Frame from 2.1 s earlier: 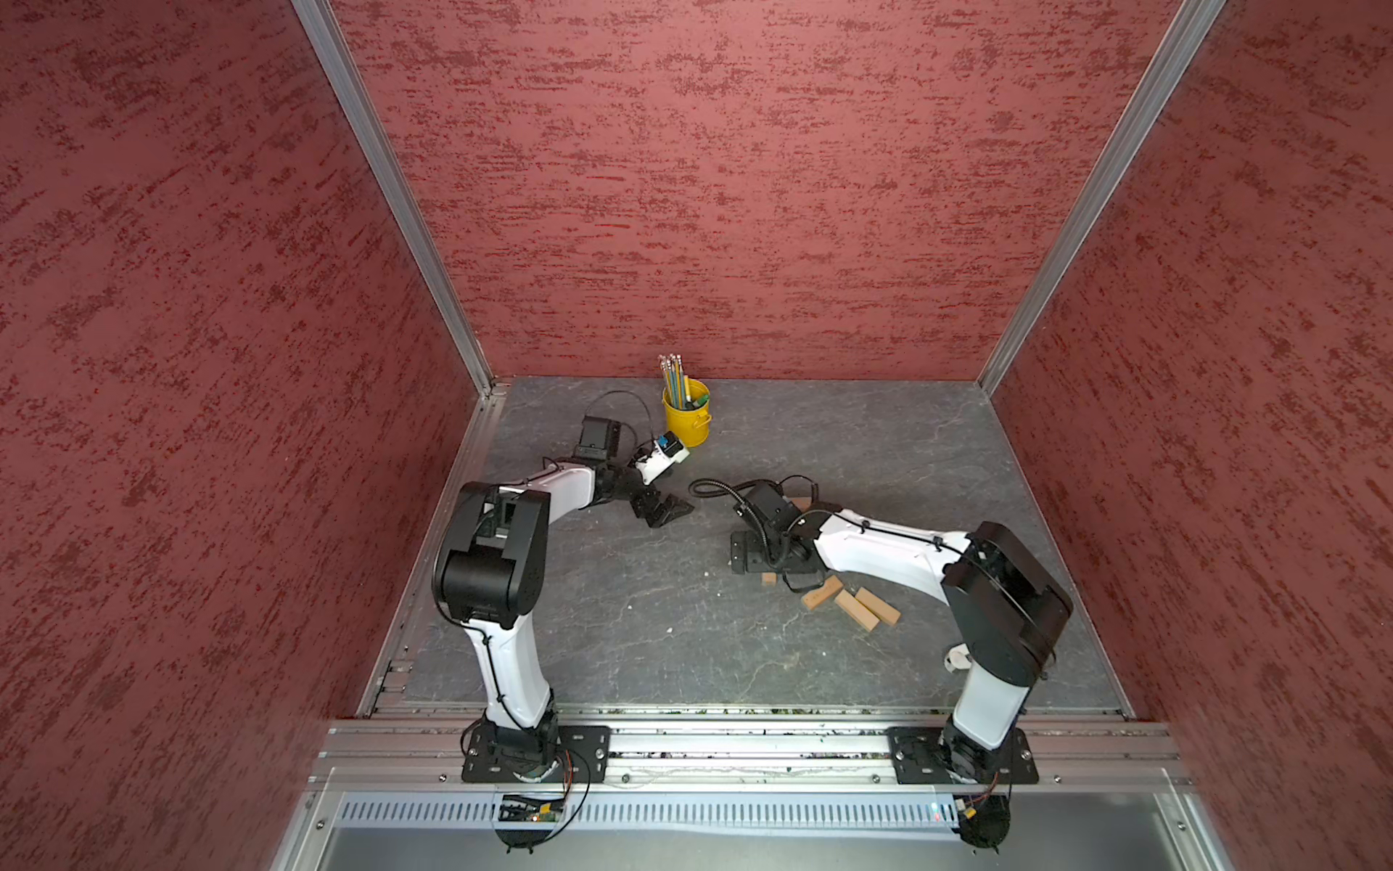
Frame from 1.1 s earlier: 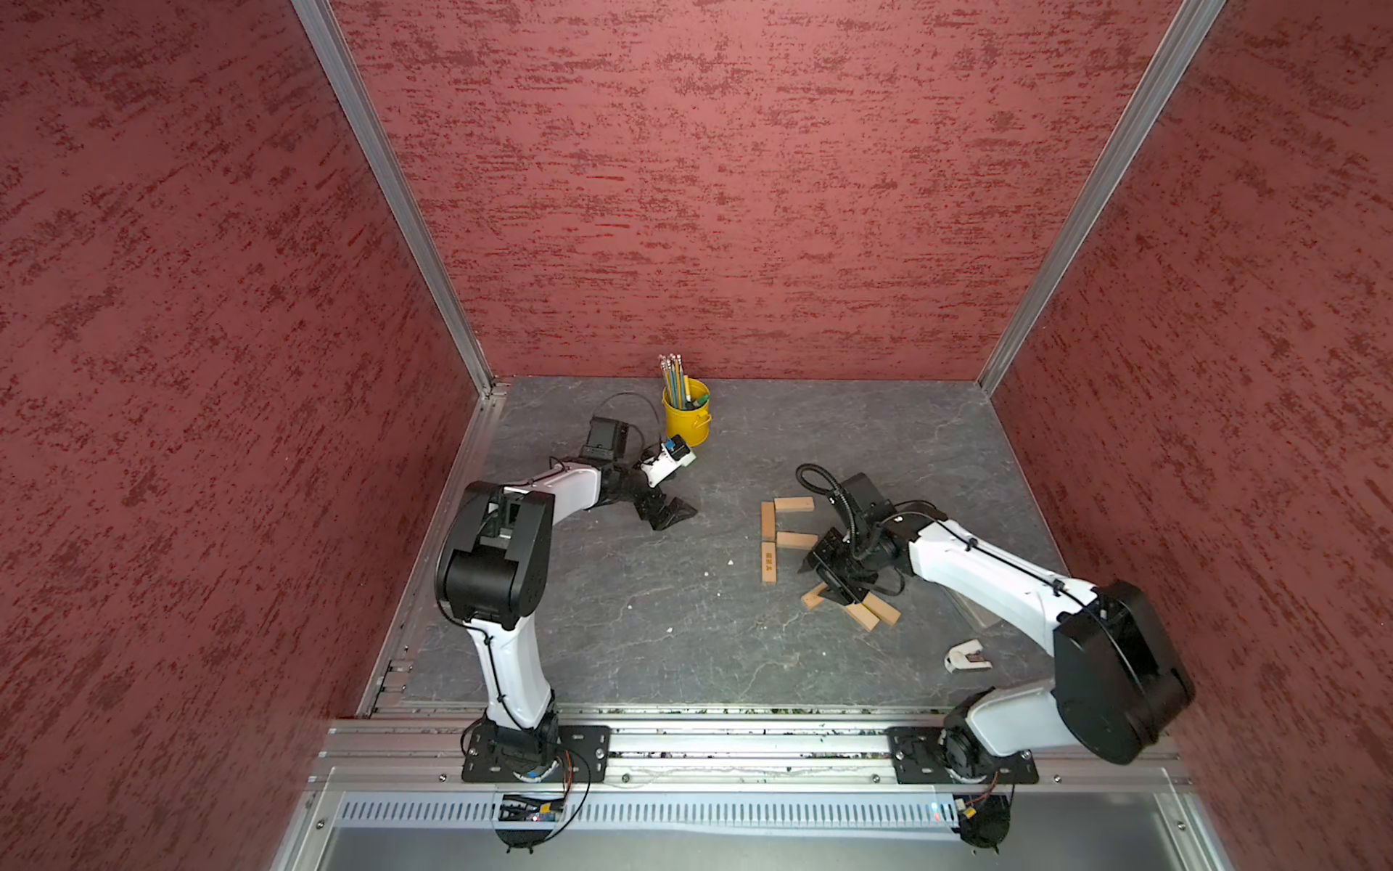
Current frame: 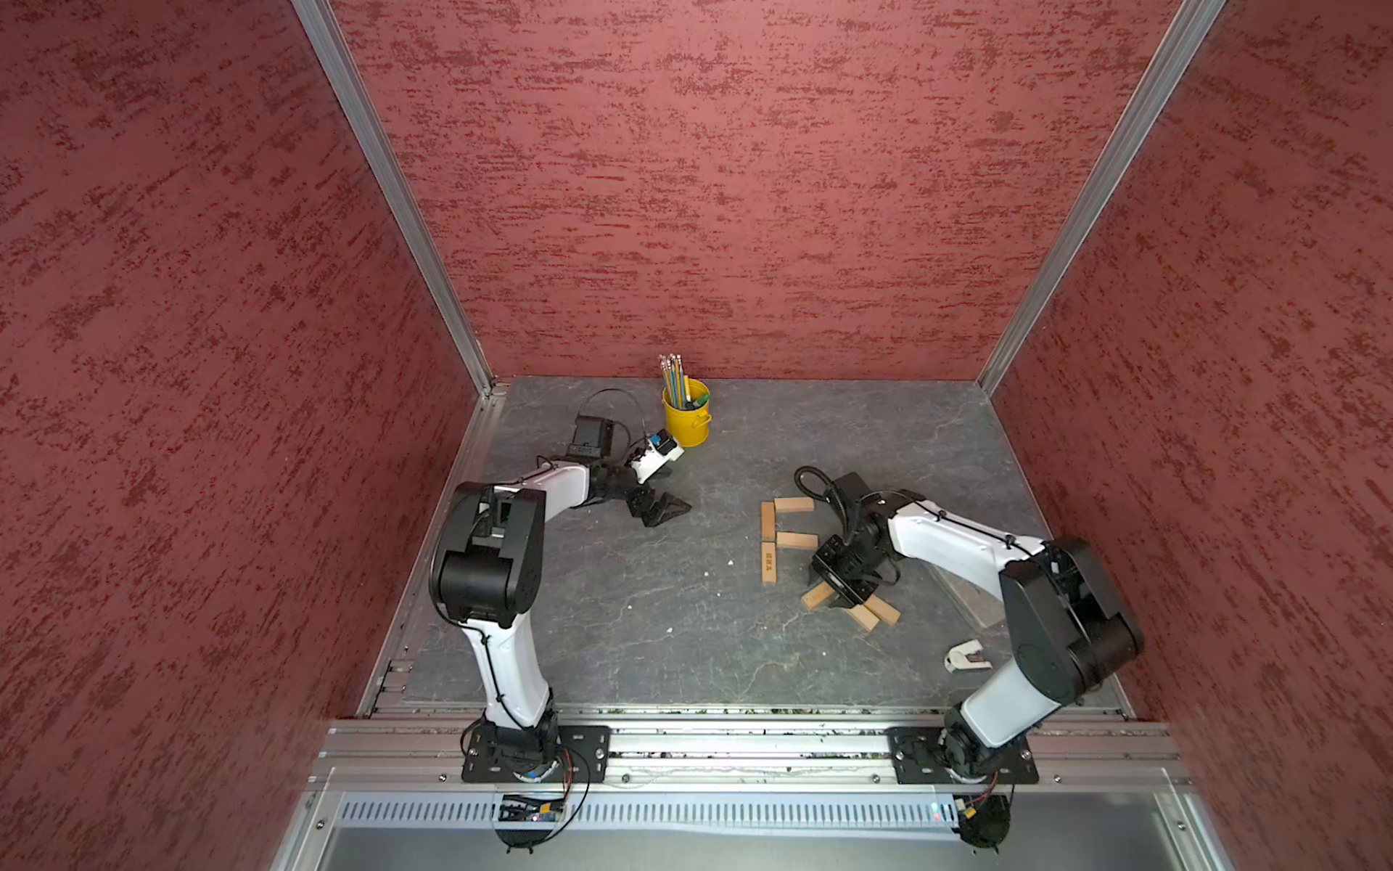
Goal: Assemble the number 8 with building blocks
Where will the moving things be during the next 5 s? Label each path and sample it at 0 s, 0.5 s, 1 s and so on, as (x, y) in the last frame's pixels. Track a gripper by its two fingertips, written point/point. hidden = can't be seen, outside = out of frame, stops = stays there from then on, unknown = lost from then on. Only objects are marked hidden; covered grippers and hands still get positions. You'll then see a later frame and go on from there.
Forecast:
wooden block: (821, 592) (821, 592) (821, 549) (861, 533) (847, 532) (837, 528) (830, 522) stops
right gripper: (814, 579)/(836, 603) (816, 584)/(834, 599) (812, 538)/(831, 547) (850, 529)/(872, 529) (836, 529)/(858, 529) (826, 525)/(848, 525) stops

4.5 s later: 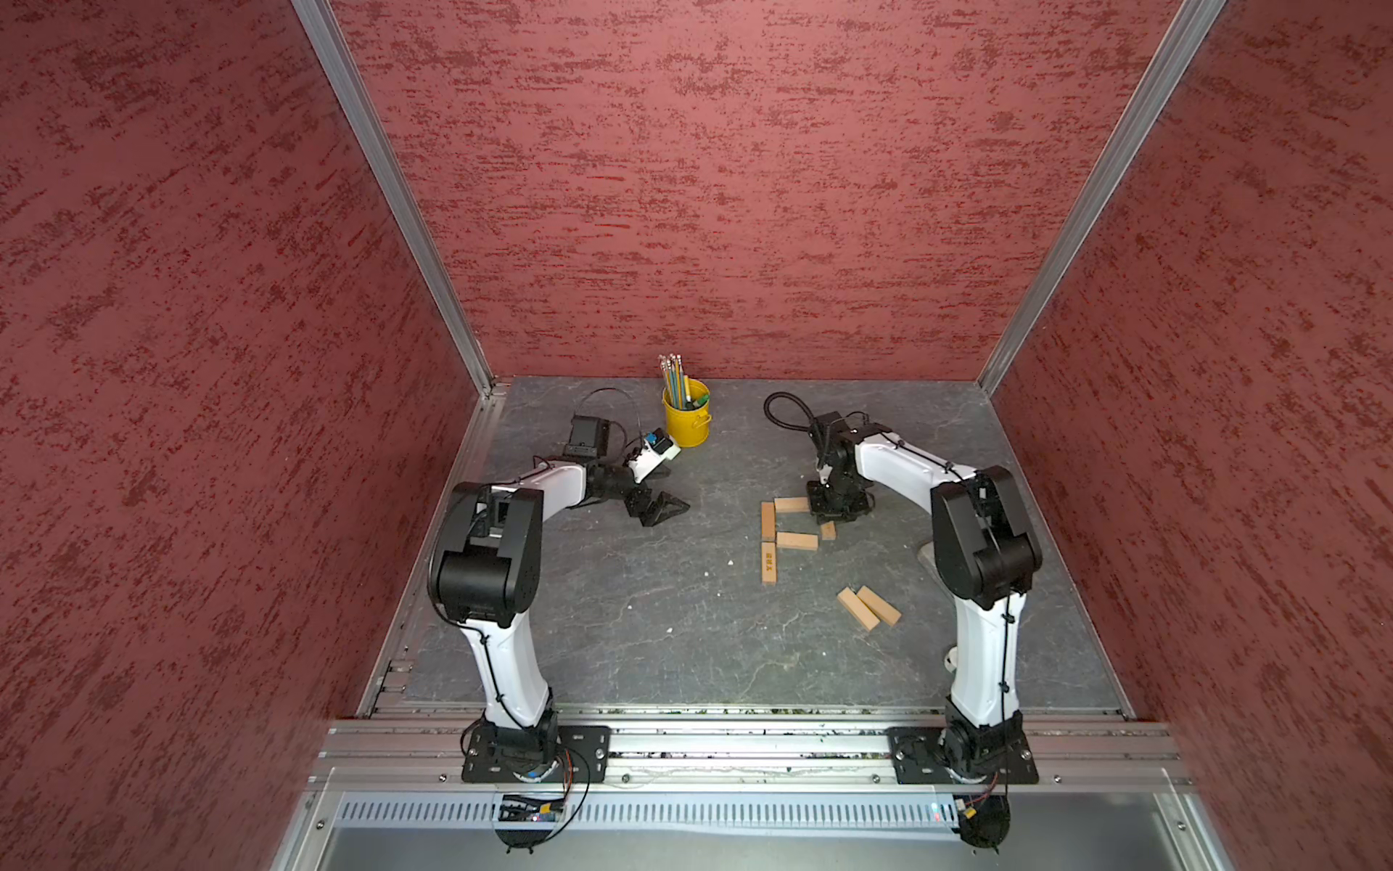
wooden block: (858, 610) (858, 610) (858, 610) (858, 610) (858, 610) (858, 610) (858, 610) (858, 610) (858, 610) (855, 614) (830, 574)
right gripper: (818, 520)/(838, 520) (818, 520)/(838, 520) (815, 520)/(834, 520) (812, 520)/(832, 520) (800, 522)/(838, 522) (816, 520)/(860, 523) (831, 592)/(875, 592) (837, 609)/(875, 601) (842, 614)/(873, 605) (847, 616)/(866, 608) (821, 578)/(841, 569)

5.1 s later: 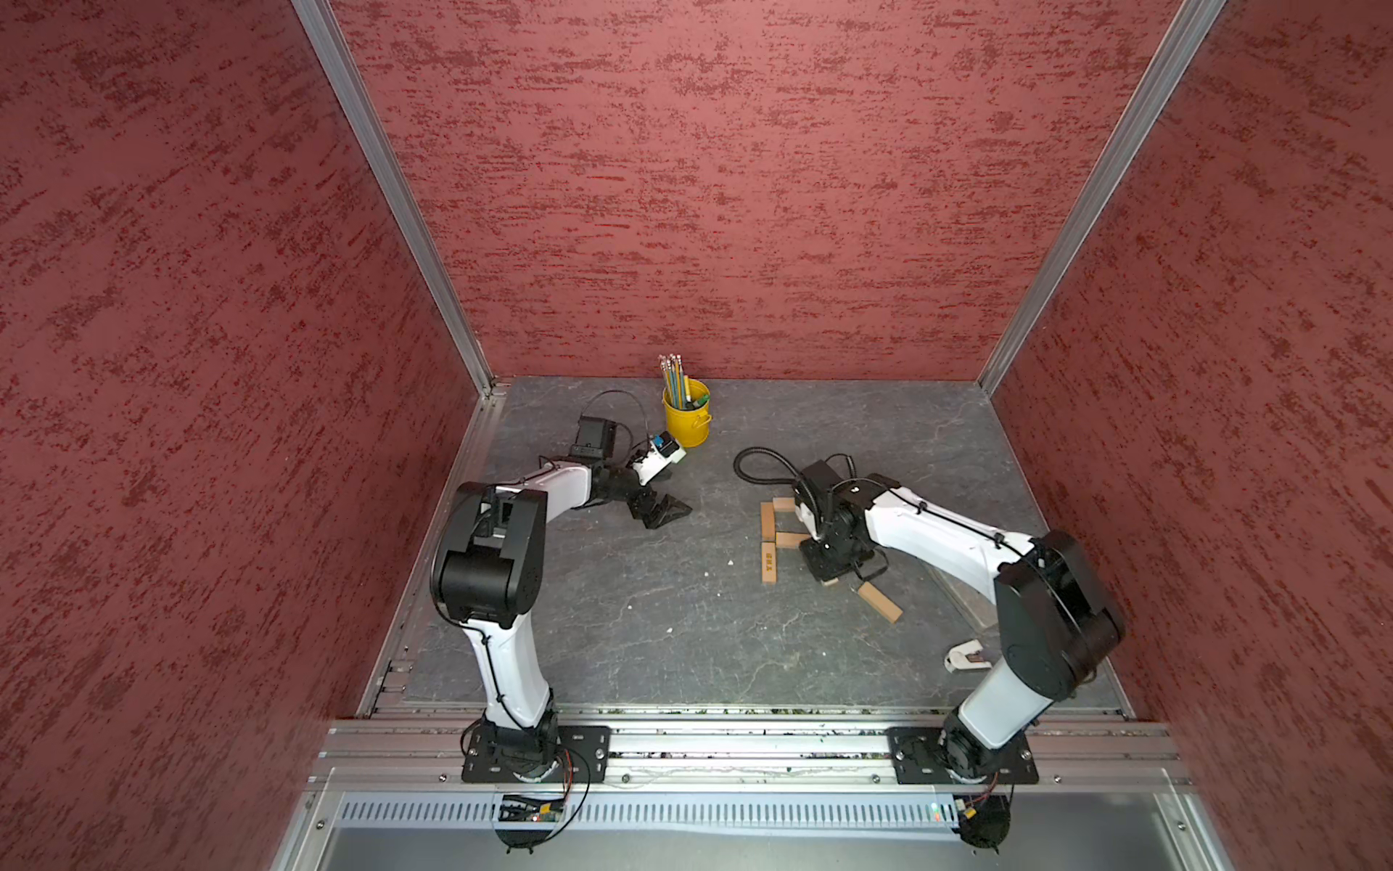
wooden block: (825, 566) hidden hidden hidden hidden hidden hidden hidden hidden (799, 581) (799, 581)
right gripper: (816, 571)/(836, 562) (840, 610)/(849, 590) (821, 601)/(825, 581) (812, 603)/(814, 584) (808, 601)/(810, 581) (804, 598)/(807, 578) (801, 594)/(803, 574) (801, 591)/(802, 569) (822, 567)/(813, 538) (851, 570)/(838, 539) (883, 619)/(903, 591)

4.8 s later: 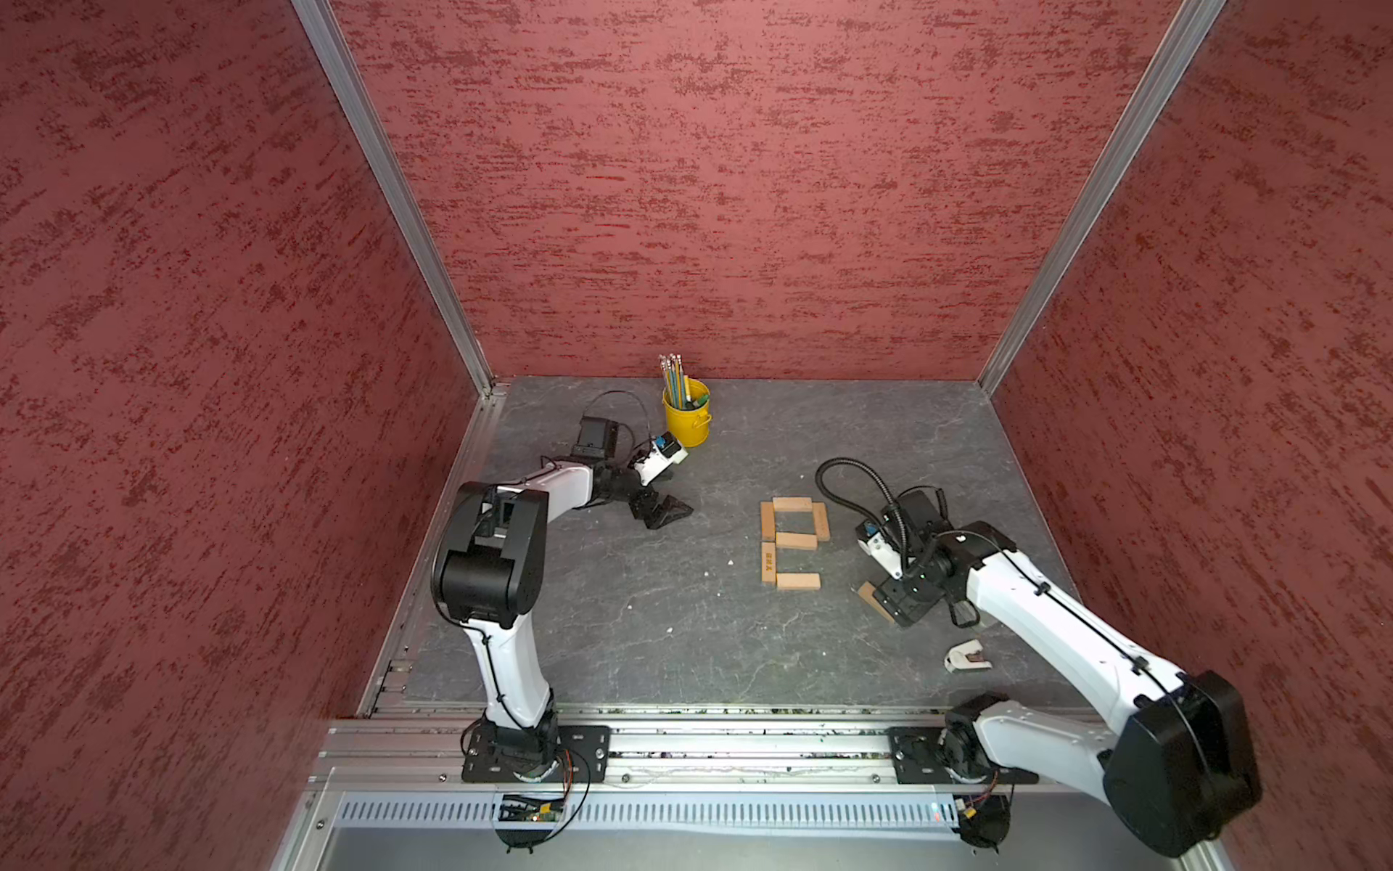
wooden block: (879, 601) (879, 601) (879, 601) (879, 601) hidden hidden (844, 571) (837, 568) stops
right gripper: (886, 621)/(905, 590) (877, 616)/(899, 592) (875, 610)/(891, 594) (875, 608)/(888, 594) (862, 517)/(879, 506) (847, 540)/(867, 534) (834, 573)/(855, 571) (827, 571)/(848, 568) stops

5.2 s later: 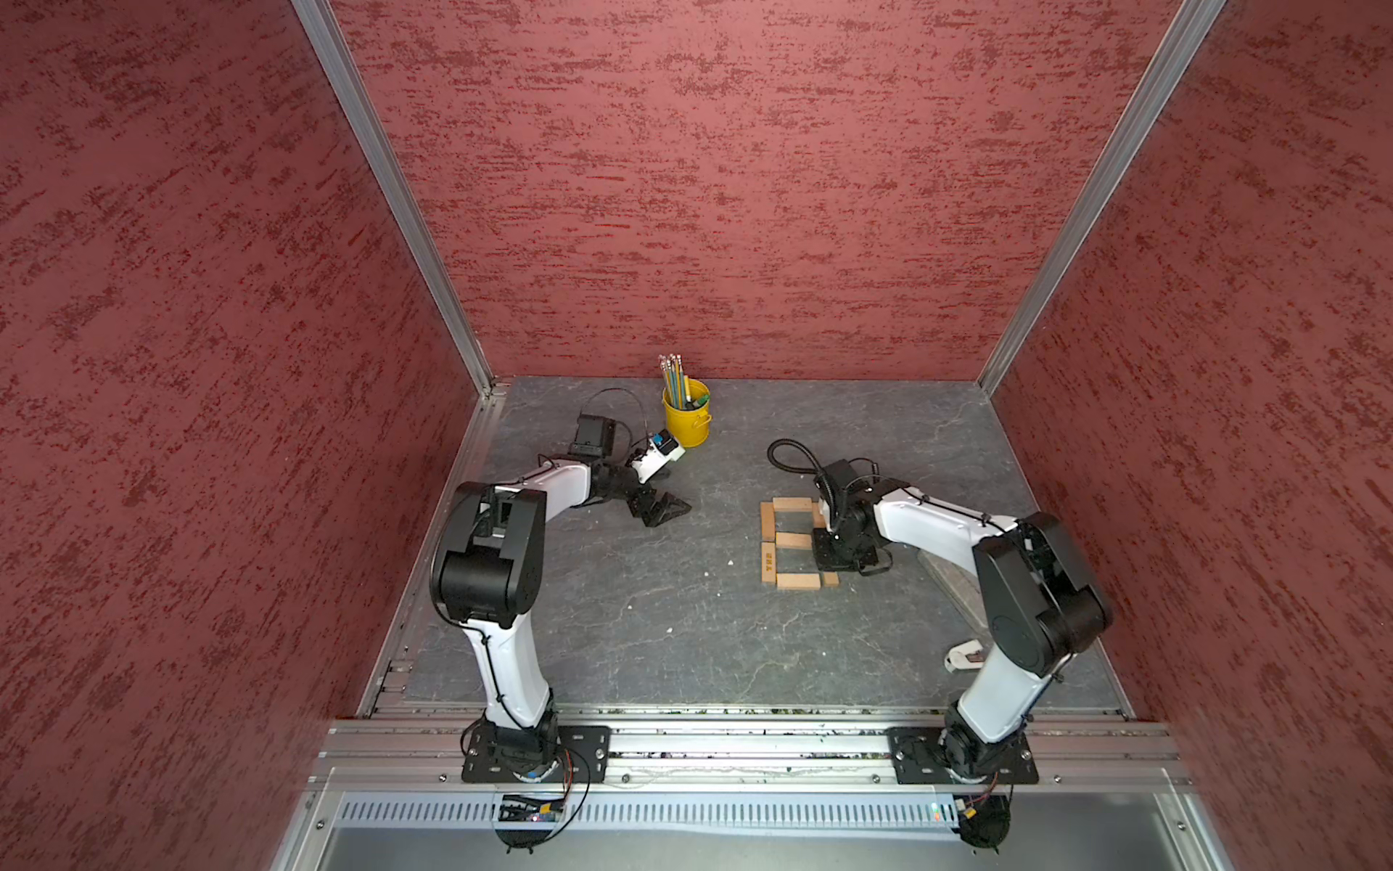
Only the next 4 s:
left gripper: (690, 507)/(664, 488) (690, 507)/(664, 488) (690, 507)/(664, 488) (689, 506)/(663, 487) (684, 500)/(656, 482) (661, 485)/(631, 471) (621, 458)/(585, 452) (587, 466)/(546, 466) (595, 482)/(555, 480)
right gripper: (818, 568)/(838, 566) (814, 568)/(837, 566) (799, 563)/(848, 563) (820, 535)/(864, 537) (883, 495)/(929, 494) (914, 477)/(961, 476) stops

